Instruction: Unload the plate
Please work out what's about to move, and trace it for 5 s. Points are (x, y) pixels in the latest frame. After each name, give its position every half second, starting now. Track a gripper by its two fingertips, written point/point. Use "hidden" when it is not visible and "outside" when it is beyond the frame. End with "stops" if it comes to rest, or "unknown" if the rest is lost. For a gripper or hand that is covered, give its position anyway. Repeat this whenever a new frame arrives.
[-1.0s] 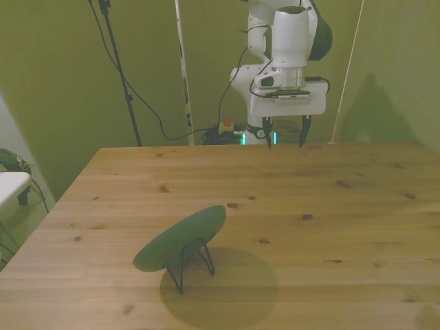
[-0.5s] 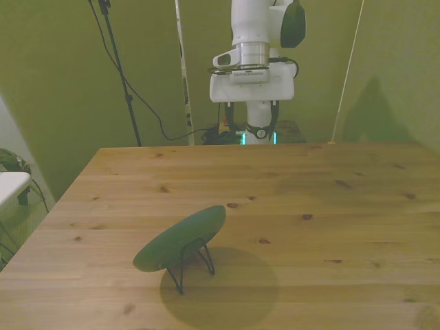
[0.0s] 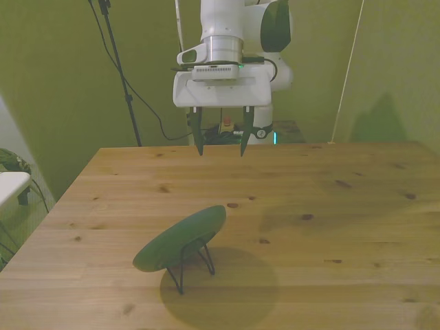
green plate: (179, 239) (179, 239) (179, 239) (179, 239) (179, 239) (179, 239) (179, 239) (183, 232) (186, 225) (241, 184) (268, 210)
gripper: (204, 152)/(241, 152) (216, 164)/(255, 163) (195, 176)/(234, 176) (186, 196)/(228, 197) (192, 208)/(235, 208) (201, 212)/(244, 210) (206, 214)/(237, 212) (213, 213)/(229, 212) (224, 196)/(224, 196) (279, 137)/(279, 137) (307, 185)/(307, 185)

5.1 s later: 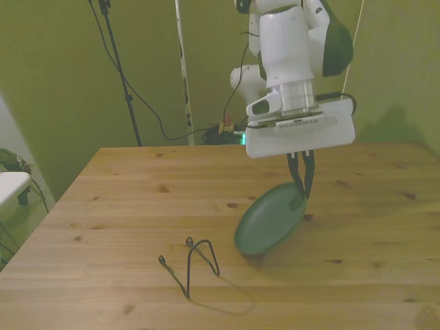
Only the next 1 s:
green plate: (271, 219) (258, 231) (260, 235)
gripper: (305, 195)/(305, 195) (301, 224)/(301, 224) (302, 228)/(302, 228)

